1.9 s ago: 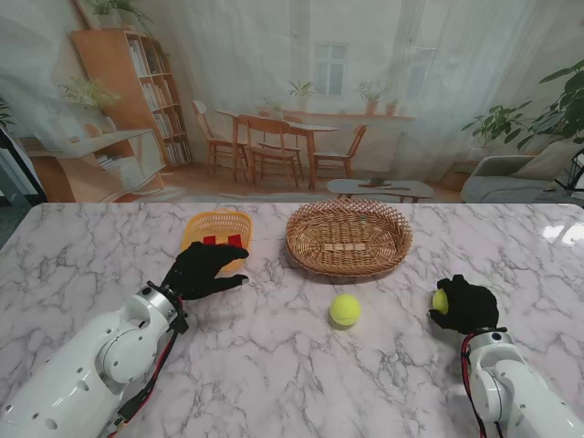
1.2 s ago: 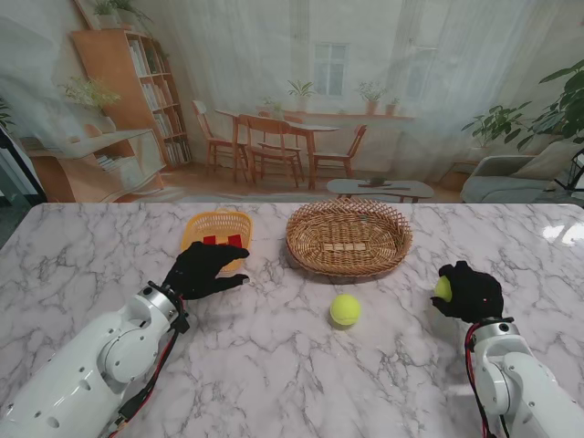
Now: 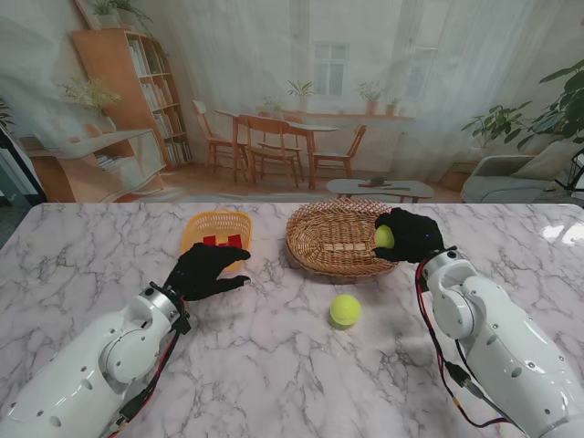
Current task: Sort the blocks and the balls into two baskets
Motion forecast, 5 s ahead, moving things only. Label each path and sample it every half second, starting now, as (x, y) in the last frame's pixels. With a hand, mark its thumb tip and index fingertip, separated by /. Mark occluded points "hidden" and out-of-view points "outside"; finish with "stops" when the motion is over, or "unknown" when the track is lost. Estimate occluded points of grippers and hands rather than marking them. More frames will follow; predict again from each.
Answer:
yellow tennis ball: (388, 237) (370, 225) (360, 227) (349, 254) (368, 246) hidden (362, 238) stops
right black-gloved robot hand: (373, 252)/(376, 224) (359, 238)/(359, 214) (348, 240)/(347, 217) (339, 237)/(340, 214) (338, 241)/(338, 215) (333, 273)/(332, 240) (329, 300)/(326, 266) (324, 325)/(320, 291) (327, 328)/(327, 296) (328, 331)/(324, 301) (332, 327)/(327, 308)

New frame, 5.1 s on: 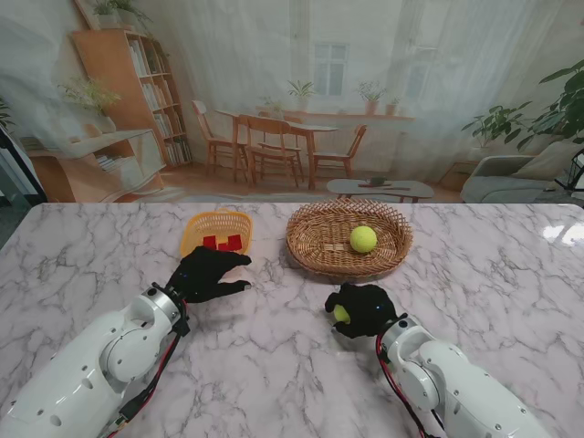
yellow tennis ball: (349, 309) (351, 303) (348, 287) (341, 261) (335, 242) (326, 223) (325, 228) (323, 231) (319, 224) stops
right black-gloved robot hand: (333, 327)/(328, 308) (336, 320)/(330, 303) (334, 304)/(328, 287) (328, 278)/(322, 261) (324, 259)/(317, 244) (315, 238)/(310, 225) (309, 232)/(307, 216) (302, 234)/(302, 210) (298, 241)/(299, 212) (302, 261)/(304, 232) (305, 277)/(308, 254)

